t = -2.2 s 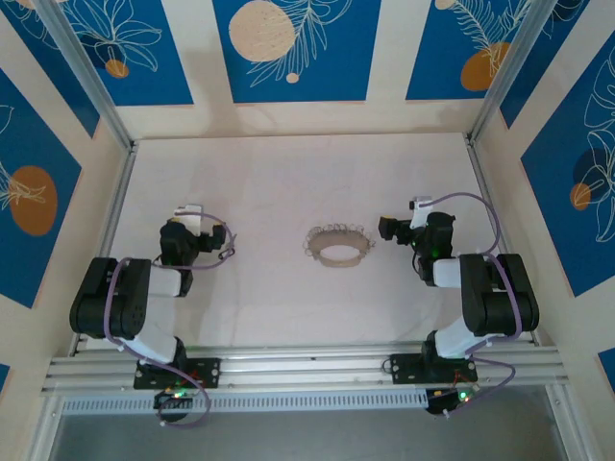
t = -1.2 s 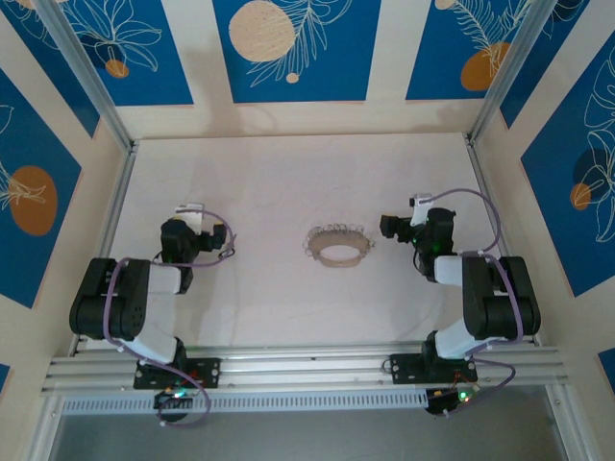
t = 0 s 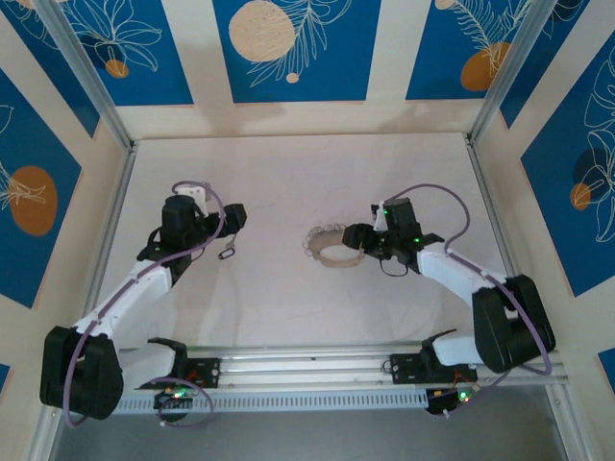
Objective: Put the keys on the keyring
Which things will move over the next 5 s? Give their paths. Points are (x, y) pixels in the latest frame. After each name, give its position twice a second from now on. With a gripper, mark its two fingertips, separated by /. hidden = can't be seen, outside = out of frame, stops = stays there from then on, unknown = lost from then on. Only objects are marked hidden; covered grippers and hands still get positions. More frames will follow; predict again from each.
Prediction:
large metal keyring with small rings: (339, 245) (339, 245) (326, 238) (309, 232) stops
robot's left gripper: (211, 214)/(241, 209) (230, 219)/(259, 217) (236, 216)/(265, 215) (242, 217)/(271, 216) (246, 217)/(274, 217) (256, 216)/(284, 216) (265, 213)/(292, 213) stops
robot's right gripper: (345, 237)/(360, 242) (328, 238)/(341, 243) (307, 231)/(319, 235) (290, 225)/(302, 229) (304, 216)/(317, 219) (340, 251)/(359, 255) (333, 244)/(346, 248) (329, 239)/(339, 242) (327, 236)/(336, 238) (329, 236)/(337, 239) (329, 241)/(337, 243)

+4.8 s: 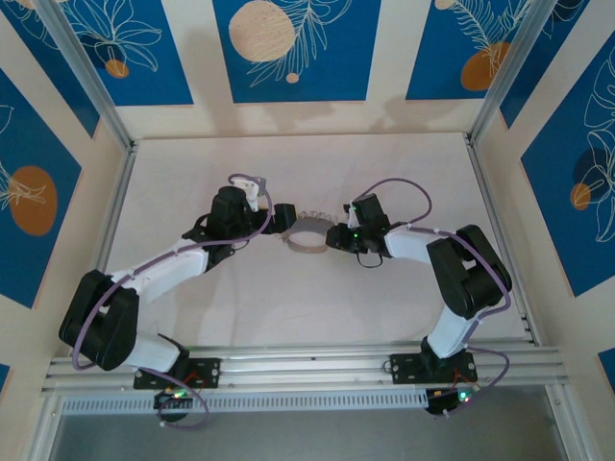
robot's left gripper: (267, 209)/(294, 210) (267, 209)/(294, 210) (267, 209)/(294, 210) (267, 209)/(294, 209) (267, 208)/(294, 209) (268, 207)/(295, 208) (268, 207)/(295, 208) (268, 207)/(295, 208) (268, 207)/(295, 208) (268, 207)/(295, 208) (268, 195)/(296, 199)
robot's right gripper: (328, 239)/(336, 241) (330, 242)/(336, 243) (330, 241)/(334, 242) (332, 235)/(334, 236) (331, 235)/(334, 236) (330, 239)/(344, 243) (326, 243)/(335, 245) (327, 240)/(332, 241) (331, 239)/(333, 240) (332, 239)/(332, 239) (325, 215)/(325, 215)

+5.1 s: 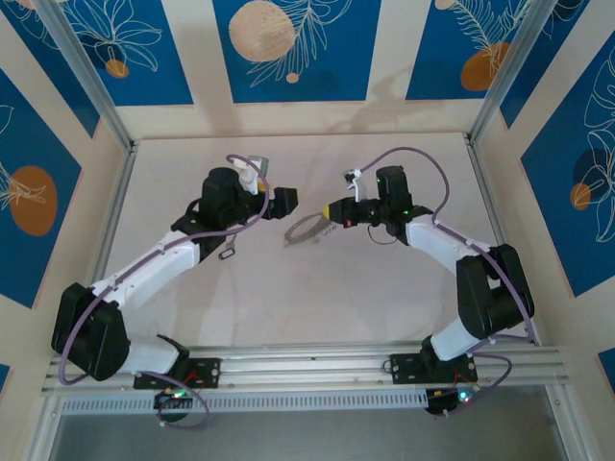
large metal keyring with small rings: (310, 229) (324, 229) (319, 223) (323, 220) (321, 220) (323, 224) (326, 227) (336, 225) stops
robot's left gripper: (271, 187)/(297, 192) (288, 183)/(304, 190) (309, 188)/(315, 192) (316, 190)/(320, 193) (320, 194)/(322, 196) (323, 196)/(323, 196) (325, 197)/(325, 197) stops
robot's right gripper: (324, 210)/(324, 210) (325, 200)/(325, 200) (323, 197)/(323, 197) (321, 196)/(321, 195) (321, 195)/(321, 194) (323, 196)/(323, 196) (325, 198)/(326, 197) (331, 198)/(332, 197) stops

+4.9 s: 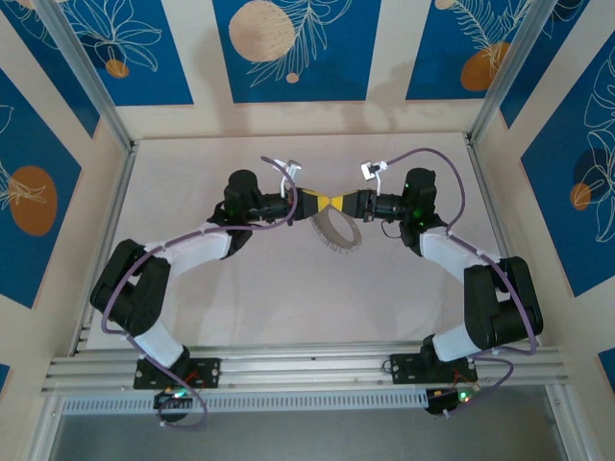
large metal keyring with small rings: (336, 226) (331, 223) (332, 230) (329, 227) (330, 223) (320, 226) (322, 226) (325, 224) (328, 221) (332, 219) (336, 217)

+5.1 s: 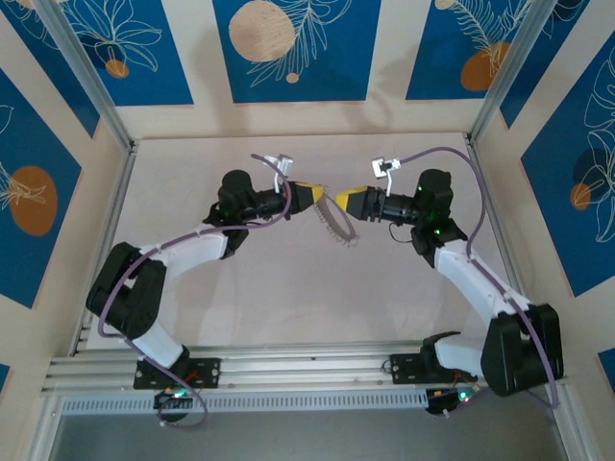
large metal keyring with small rings: (336, 216) (312, 192) (287, 167) (267, 147) (265, 144) (258, 146) (263, 147) (295, 173) (315, 193) (319, 204) (323, 215)
key with black tag: hidden hidden hidden (228, 248) hidden hidden hidden hidden (365, 242) stops
robot's left gripper: (321, 190)/(321, 190) (294, 157)/(294, 157) (264, 128)/(265, 128) (248, 119)/(248, 119) (247, 117)/(247, 117) (248, 117)/(248, 117) (256, 118)/(256, 118) (293, 142)/(293, 142) (311, 174)/(311, 174) (320, 190)/(320, 190) (324, 193)/(324, 193)
robot's right gripper: (336, 198)/(340, 195) (302, 237)/(310, 232) (252, 251)/(261, 246) (223, 249)/(233, 243) (221, 250)/(229, 244) (252, 243)/(259, 239) (300, 240)/(307, 239) (352, 239)/(359, 240) (363, 212)/(379, 215) (354, 189)/(368, 186) (339, 196)/(342, 191)

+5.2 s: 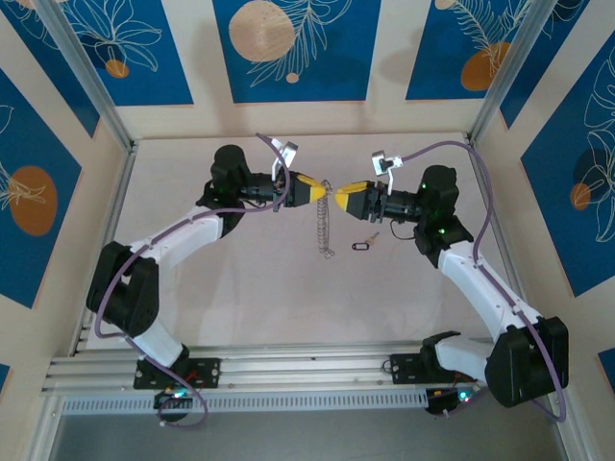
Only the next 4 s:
large metal keyring with small rings: (325, 219) (327, 217) (328, 218) (326, 221) (328, 220) (337, 213) (337, 208) (331, 205) (326, 202)
robot's left gripper: (325, 192)/(325, 192) (325, 190)/(325, 190) (326, 190)/(326, 190) (327, 190)/(327, 190) (328, 191)/(328, 191) (321, 178)/(321, 185) (312, 173)/(314, 181) (316, 171)/(318, 178) (318, 166)/(320, 173)
robot's right gripper: (336, 196)/(338, 192) (333, 192)/(336, 187) (331, 187)/(332, 185) (331, 186)/(331, 186) (329, 190)/(329, 189) (338, 184)/(338, 184) (333, 172)/(333, 172) (330, 163)/(330, 163) (327, 164)/(327, 164)

